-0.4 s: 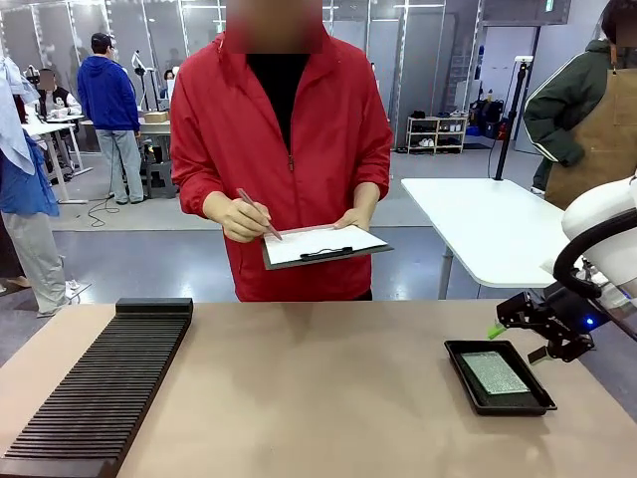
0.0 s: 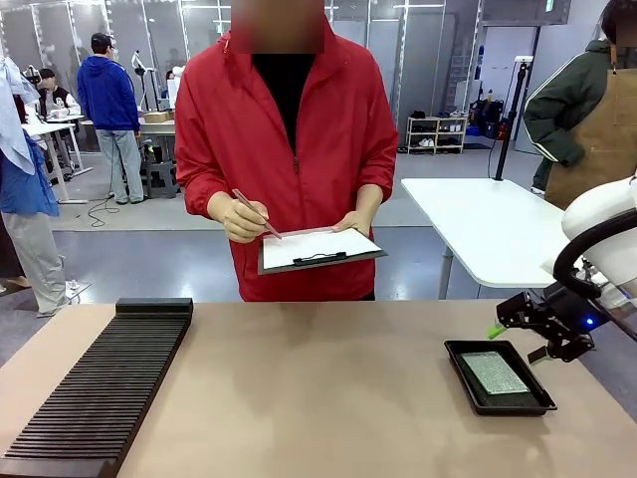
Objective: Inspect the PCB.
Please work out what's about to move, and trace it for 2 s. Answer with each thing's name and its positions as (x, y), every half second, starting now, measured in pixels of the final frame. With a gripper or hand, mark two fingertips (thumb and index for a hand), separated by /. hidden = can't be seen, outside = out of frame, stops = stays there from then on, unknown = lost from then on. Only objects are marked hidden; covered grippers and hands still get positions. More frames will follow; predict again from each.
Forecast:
clipboard with white paper: (318, 249) (329, 248) (343, 238) (343, 233) (332, 230)
pink pen: (257, 214) (282, 201) (293, 193) (287, 191) (286, 191)
hand on the left: (267, 216)/(265, 223) (292, 203)/(290, 210) (301, 194)/(299, 201) (297, 191)/(293, 198) (296, 191)/(292, 198)
hand on the right: (332, 230)/(336, 245) (347, 231)/(351, 247) (360, 225)/(363, 244) (361, 222)/(362, 244) (353, 220)/(356, 242)
robot's right gripper: (528, 360)/(490, 335) (528, 358)/(491, 332) (560, 290)/(537, 245) outside outside

